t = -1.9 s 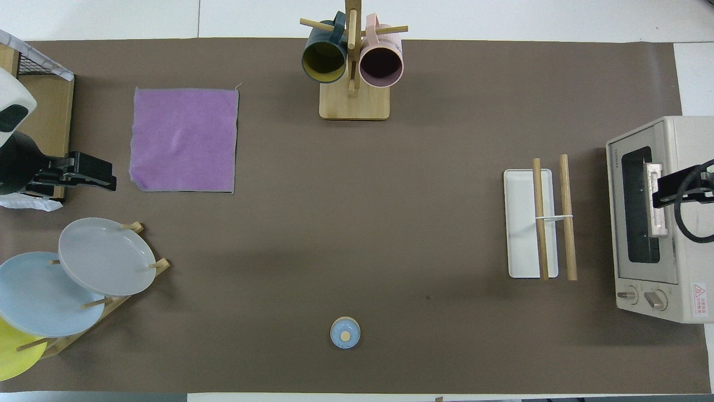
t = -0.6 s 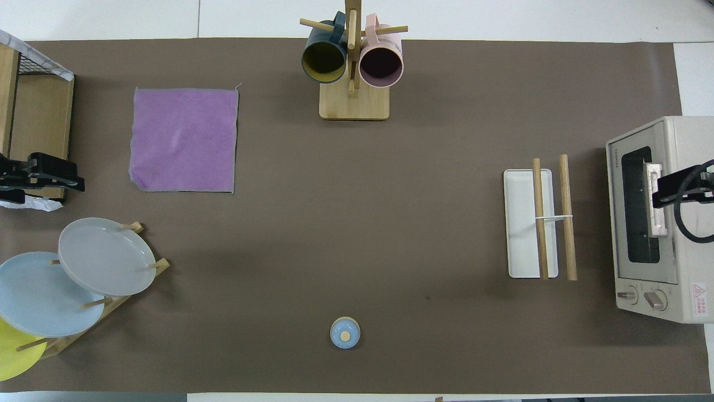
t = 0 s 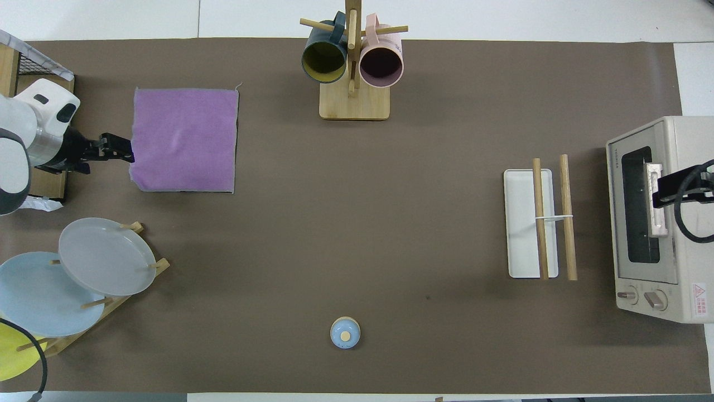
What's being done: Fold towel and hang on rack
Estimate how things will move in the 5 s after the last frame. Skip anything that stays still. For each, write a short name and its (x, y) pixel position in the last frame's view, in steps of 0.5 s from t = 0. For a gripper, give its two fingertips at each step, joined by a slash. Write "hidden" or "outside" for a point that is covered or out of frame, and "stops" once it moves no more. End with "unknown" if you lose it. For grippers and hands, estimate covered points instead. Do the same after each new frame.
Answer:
purple and grey towel: (185, 140) (185, 140) (185, 140) (185, 140) (185, 140) (185, 140) (191, 138) (214, 146) (216, 151) stops
robot's left gripper: (130, 156)/(89, 167) (143, 169)/(108, 179) (141, 177)/(119, 183) (134, 180)/(127, 182) (131, 182)/(131, 182) (128, 174)/(127, 175) (165, 164)/(164, 164) (230, 193)/(229, 193) (231, 196)/(210, 194) (196, 176)/(158, 177) (207, 176)/(173, 180)

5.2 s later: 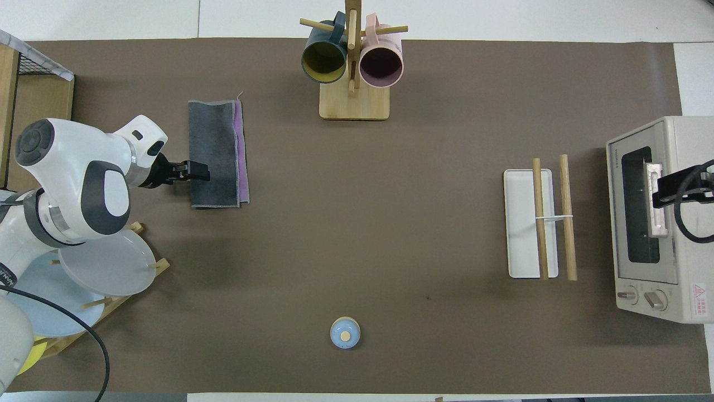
purple and grey towel: (218, 154) (218, 154) (218, 154) (220, 154) (219, 154) (218, 150) (208, 153) (213, 150) (231, 151) (238, 149) (257, 154)
robot's left gripper: (206, 175)/(172, 179) (212, 172)/(180, 176) (214, 174)/(190, 177) (211, 175)/(196, 177) (204, 176)/(202, 176) (200, 167)/(200, 167) (190, 146)/(189, 147) (201, 139)/(201, 140) (218, 134)/(218, 136) (225, 127)/(225, 128) (245, 129)/(245, 130)
robot's right gripper: outside/(661, 200) outside/(661, 200) outside/(661, 200) outside/(661, 200) outside/(661, 200) outside/(661, 200) outside/(661, 200) outside/(661, 200) (692, 195)/(633, 188) (526, 193)/(492, 146) (407, 177)/(401, 111)

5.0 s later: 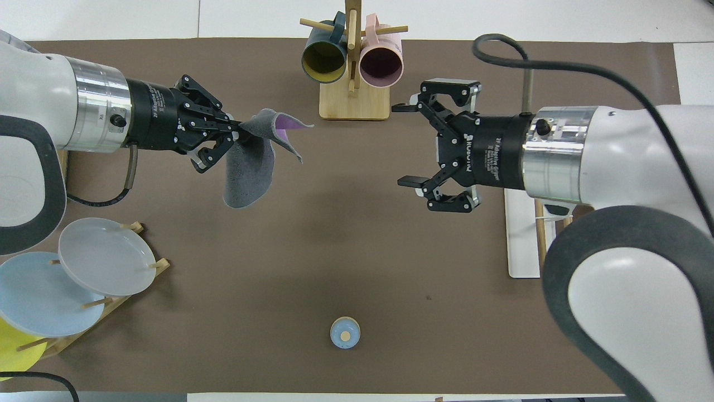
purple and grey towel: (258, 154) (284, 157) (291, 158) (293, 160) (292, 160) (292, 160) (291, 162) (292, 164) (314, 164) (359, 191) (479, 182)
robot's left gripper: (246, 129)/(246, 130) (290, 138)/(290, 139) (290, 139)/(291, 140) (291, 139)/(291, 140) (291, 139)/(291, 140) (290, 139)/(291, 140) (290, 139)/(291, 140) (291, 139)/(292, 140) (283, 130)/(293, 152) (259, 123)/(276, 177) (190, 116)/(190, 173)
robot's right gripper: (405, 177)/(398, 111) (336, 177)/(333, 116) (329, 163)/(326, 103) (333, 150)/(331, 89) (321, 157)/(318, 97) (321, 149)/(318, 93) (309, 141)/(306, 111) (307, 129)/(307, 127) (330, 128)/(329, 126) (371, 157)/(370, 156) (477, 171)/(476, 171)

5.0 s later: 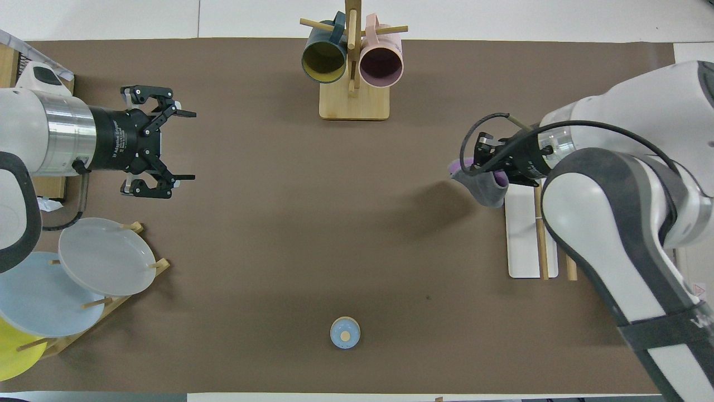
purple and grey towel: (482, 182) (530, 214) (553, 213) (558, 218) (554, 218) (543, 219) stops
robot's left gripper: (189, 116)/(188, 172) (161, 119)/(142, 169) (156, 140)/(116, 173) (134, 168)/(82, 185) (100, 186)/(39, 191) (92, 185)/(29, 184) (92, 179)/(30, 177) (92, 173)/(30, 172) stops
robot's right gripper: (480, 172)/(478, 171) (545, 200)/(543, 199) (590, 205)/(588, 205) (595, 215)/(594, 214) (603, 213)/(586, 210) (633, 207)/(586, 204) (671, 192)/(615, 192) (663, 177)/(605, 181) (678, 173)/(617, 176) (684, 173)/(623, 176) (688, 174)/(627, 175)

